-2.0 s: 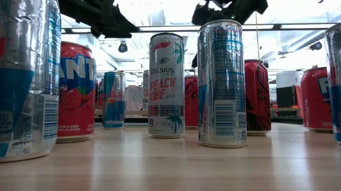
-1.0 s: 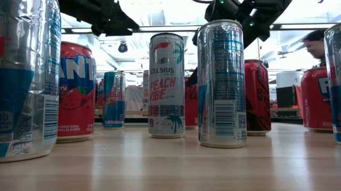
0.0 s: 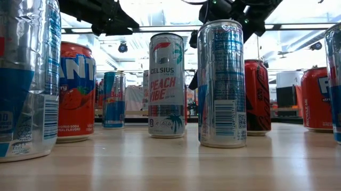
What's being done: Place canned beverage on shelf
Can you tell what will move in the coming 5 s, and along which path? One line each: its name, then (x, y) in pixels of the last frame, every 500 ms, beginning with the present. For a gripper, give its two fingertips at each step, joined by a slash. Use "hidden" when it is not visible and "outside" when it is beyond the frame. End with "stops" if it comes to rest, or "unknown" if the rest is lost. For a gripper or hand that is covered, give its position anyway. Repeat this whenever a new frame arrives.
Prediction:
red Coca-Cola can: (178, 104) (178, 104) (178, 104) (178, 104) (179, 97) (160, 79) (149, 79) (141, 85) (140, 87) (140, 89) (140, 91)
robot's left gripper: (132, 32)/(138, 26) (129, 31)/(136, 30) (126, 35)/(131, 42) (122, 39)/(128, 46) (117, 37)/(125, 44) (110, 29)/(119, 35) (96, 21)/(106, 24) (93, 20)/(103, 23) stops
robot's right gripper: (190, 89)/(191, 89) (177, 67)/(183, 69) (168, 81)/(178, 81) (169, 96)/(180, 95) (172, 91)/(181, 90) (159, 48)/(167, 52) (142, 55)/(150, 58) (139, 74)/(147, 76) (138, 82)/(146, 82) (134, 78)/(145, 79) (144, 64)/(153, 67)

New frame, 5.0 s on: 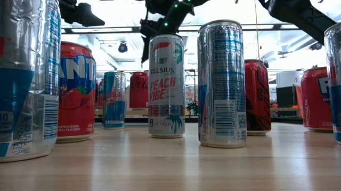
red Coca-Cola can: (140, 91) (140, 91) (129, 91) (129, 91) (128, 91) (128, 91) (128, 91) (128, 91) (128, 91) (126, 91) (123, 91)
robot's left gripper: (93, 20)/(103, 23) (93, 20)/(104, 23) (93, 20)/(104, 24) (112, 30)/(117, 31) (125, 50)/(125, 50) (134, 53)/(134, 53) (126, 63)/(126, 63) (126, 68)/(126, 68) (125, 73)/(125, 73) (121, 73)/(121, 73) (116, 73)/(116, 73)
robot's right gripper: (144, 64)/(153, 67) (154, 77)/(154, 77) (140, 81)/(140, 81) (156, 63)/(156, 63) (163, 54)/(164, 54) (169, 47)/(169, 47) (178, 57)/(178, 57) (188, 63)/(188, 63) (190, 66)/(190, 66) stops

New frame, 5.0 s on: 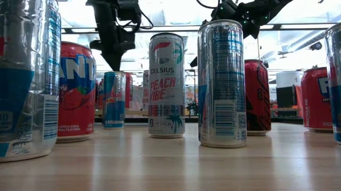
red Coca-Cola can: (123, 91) (118, 91) (118, 91) (111, 91) (107, 91) (104, 91) stops
robot's left gripper: (116, 73)/(116, 73) (112, 70)/(112, 70) (127, 73)/(127, 73) (122, 75)/(122, 75) (117, 75)/(117, 75) (112, 79)/(112, 79) (109, 79)/(109, 79) (106, 65)/(106, 65) (97, 69)/(97, 69) (95, 71)/(95, 71) (91, 75)/(91, 75)

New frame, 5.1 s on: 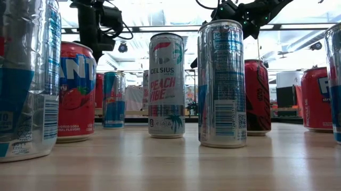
red Coca-Cola can: (101, 91) (101, 91) (101, 91) (101, 91) (99, 91) (97, 91) (94, 91) (91, 91) hidden hidden hidden
robot's left gripper: (91, 75)/(91, 75) (92, 72)/(92, 72) (104, 65)/(104, 65) (105, 77)/(105, 77) (102, 80)/(102, 80) (104, 78)/(104, 78) (97, 73)/(97, 73) (91, 75)/(91, 75) (85, 74)/(85, 74) (88, 70)/(88, 70) (86, 77)/(86, 77)

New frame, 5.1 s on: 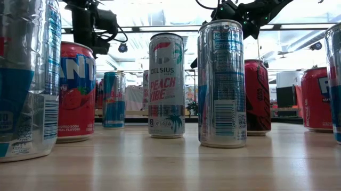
robot's left gripper: (85, 77)/(85, 77) (84, 76)/(84, 76) (81, 76)/(81, 76) (80, 75)/(80, 75) (92, 58)/(92, 58) (120, 27)/(120, 27) (119, 19)/(119, 19) (119, 15)/(119, 15) (120, 11)/(120, 11) stops
robot's right gripper: (190, 67)/(190, 67) (190, 67)/(190, 67) (190, 67)/(190, 67) (190, 67)/(190, 67) (188, 63)/(188, 63) (187, 48)/(187, 48) (225, 49)/(225, 49) (255, 42)/(255, 42) (255, 44)/(256, 46) (255, 50)/(245, 62) (255, 60)/(242, 72)

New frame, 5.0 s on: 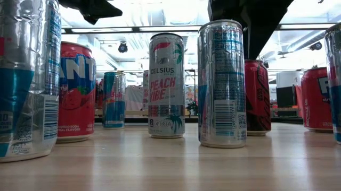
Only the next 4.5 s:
red and black Coke Zero can: (256, 98) (256, 98) (250, 82) (219, 21) (169, 6) (160, 16) (160, 19) (161, 21) stops
robot's left gripper: (121, 13)/(121, 13) (122, 14)/(122, 14) (122, 14)/(122, 14) (123, 9)/(123, 9) (125, 0)/(125, 0) (133, 13)/(134, 9) (145, 20)/(150, 18) (150, 26)/(158, 29) (152, 28)/(163, 32) (152, 27)/(165, 32)
robot's right gripper: (255, 60)/(242, 72) (258, 81)/(247, 89) (254, 72)/(246, 80) (222, 22)/(220, 28) outside/(177, 1) (161, 7)/(170, 16) (160, 12)/(169, 20) (160, 12)/(170, 21) stops

